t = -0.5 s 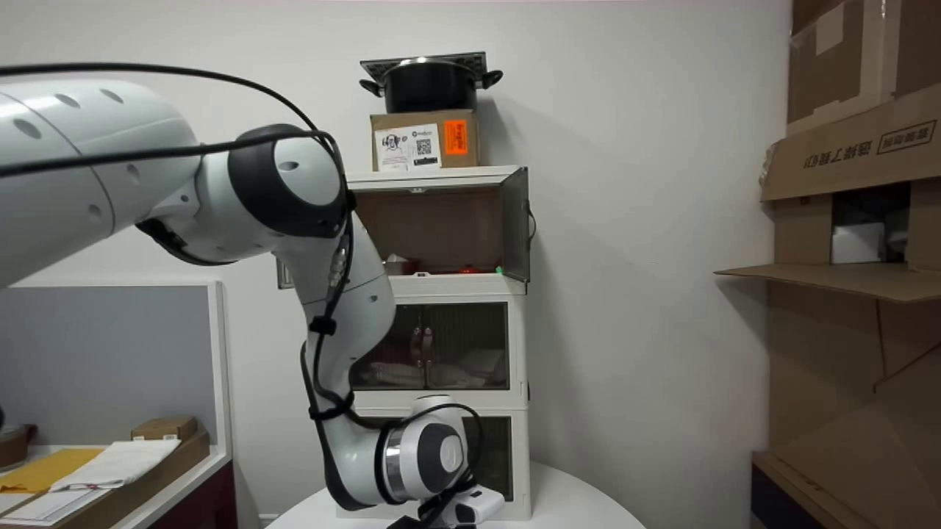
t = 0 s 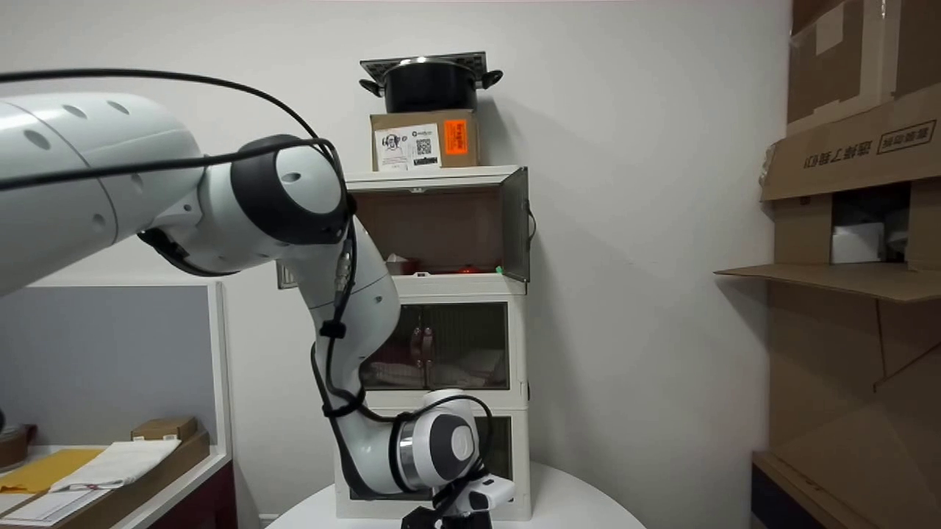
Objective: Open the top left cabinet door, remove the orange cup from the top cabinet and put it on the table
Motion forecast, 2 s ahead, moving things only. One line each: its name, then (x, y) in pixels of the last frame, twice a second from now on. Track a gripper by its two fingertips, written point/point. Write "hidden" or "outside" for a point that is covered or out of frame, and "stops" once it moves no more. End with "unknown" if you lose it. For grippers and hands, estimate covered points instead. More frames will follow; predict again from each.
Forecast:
gripper: outside outside (464, 440)/(436, 426) (389, 391)/(350, 380) (354, 373)/(308, 366)

